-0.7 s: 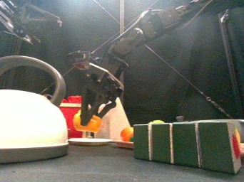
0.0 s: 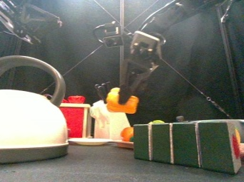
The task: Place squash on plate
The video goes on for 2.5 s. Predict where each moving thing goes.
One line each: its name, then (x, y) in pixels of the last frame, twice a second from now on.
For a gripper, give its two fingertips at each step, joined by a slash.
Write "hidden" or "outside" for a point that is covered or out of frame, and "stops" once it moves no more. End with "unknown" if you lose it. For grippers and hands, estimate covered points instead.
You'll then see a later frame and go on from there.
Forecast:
yellow toy squash: (122, 102) (143, 109) (158, 118) (168, 128) (169, 130) (168, 132)
robot's right gripper: (120, 94)/(123, 99) (150, 99)/(145, 103) (164, 108)/(155, 111) (173, 120)/(163, 121) (174, 122)/(164, 122) (173, 121)/(162, 121)

